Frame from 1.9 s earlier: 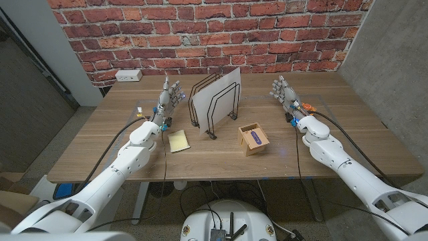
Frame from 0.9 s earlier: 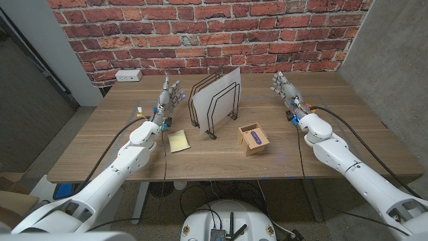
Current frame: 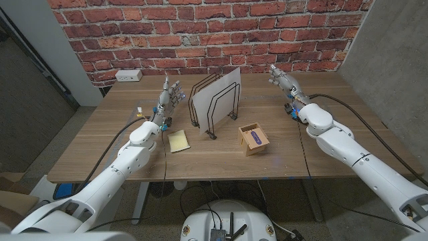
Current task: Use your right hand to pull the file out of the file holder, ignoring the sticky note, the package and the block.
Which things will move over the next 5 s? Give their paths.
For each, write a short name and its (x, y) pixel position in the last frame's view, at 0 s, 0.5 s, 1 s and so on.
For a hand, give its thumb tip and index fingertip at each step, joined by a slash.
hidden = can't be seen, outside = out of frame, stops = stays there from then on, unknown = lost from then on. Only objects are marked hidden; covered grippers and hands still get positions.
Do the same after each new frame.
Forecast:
right robot hand: (272, 66)/(270, 70) (265, 61)/(266, 65) (259, 60)/(261, 59) (251, 60)/(254, 56) (244, 61)/(248, 53) (239, 64)/(242, 53) (234, 68)/(235, 54) (231, 71)/(229, 56) (229, 74)/(224, 61) (228, 76)/(221, 66) (227, 78)/(219, 72)

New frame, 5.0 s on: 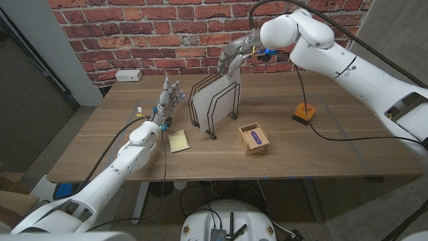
right robot hand: (227, 78)/(219, 72) (229, 81)/(218, 74) (231, 82)/(217, 77) (231, 82)/(217, 78) (232, 81)/(218, 79) (232, 81)/(219, 80) (231, 81)/(219, 80) (231, 81)/(220, 80) (230, 81)/(222, 80) stops

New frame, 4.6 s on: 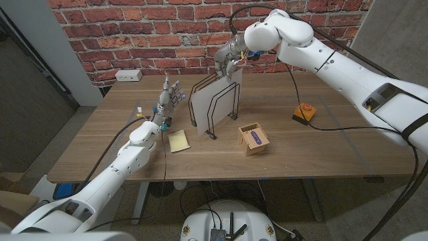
white paper sheet: (217, 100) (216, 100) (215, 98) (215, 96) (217, 92) (219, 88) (223, 84) (227, 83) (231, 81) (235, 79) (239, 78)
right robot hand: (229, 81)/(223, 80) (228, 80)/(223, 80) (228, 78)/(223, 77) (228, 76)/(223, 74) (230, 72)/(226, 70) (232, 68)/(228, 66) (235, 65)/(231, 63) (238, 63)/(234, 62) (242, 61)/(238, 61) (246, 58)/(243, 59) (250, 56)/(247, 56)

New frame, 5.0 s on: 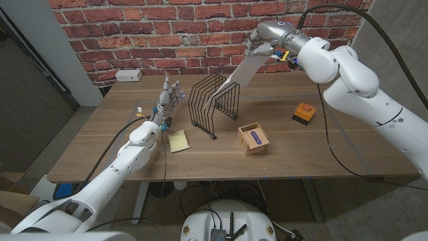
white paper sheet: (239, 78) (243, 76) (246, 74) (249, 72) (255, 69) (261, 66) (269, 64) (274, 65) (280, 69) (284, 73) (282, 76)
right robot hand: (250, 56)/(247, 56) (255, 54)/(252, 55) (260, 53)/(257, 53) (265, 50)/(261, 50) (271, 48)/(267, 47) (279, 45)/(277, 44) (288, 45)/(286, 44) (294, 45)/(292, 44) (296, 47)/(295, 46) (298, 50)/(298, 48) (297, 56)/(297, 53)

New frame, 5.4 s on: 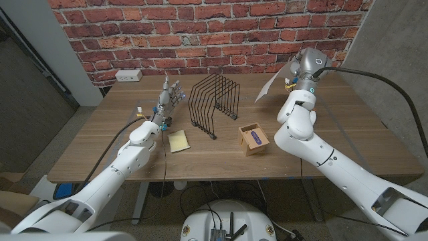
white paper sheet: (280, 80) (277, 84) (276, 88) (273, 91) (269, 92) (267, 95) (265, 97) (265, 100) (265, 102) (266, 105) (266, 106)
right robot hand: (294, 62)/(294, 58) (290, 68)/(291, 64) (288, 74)/(290, 70) (286, 79)/(288, 76) (284, 85)/(286, 81) (282, 91)/(284, 88) (280, 97)/(282, 94) (279, 100)/(282, 98) (280, 104)/(282, 101) (280, 107)/(282, 104) (282, 110)/(283, 106)

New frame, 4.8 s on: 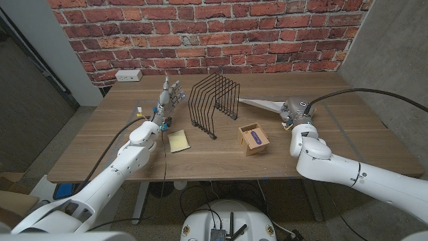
right robot hand: (282, 109)/(283, 106) (282, 111)/(284, 107) (281, 112)/(283, 107) (279, 113)/(282, 106) (278, 114)/(280, 106) (273, 115)/(275, 107) (269, 116)/(272, 108) (265, 116)/(270, 107) (263, 115)/(270, 103) (261, 112)/(269, 99) (260, 106)/(269, 95)

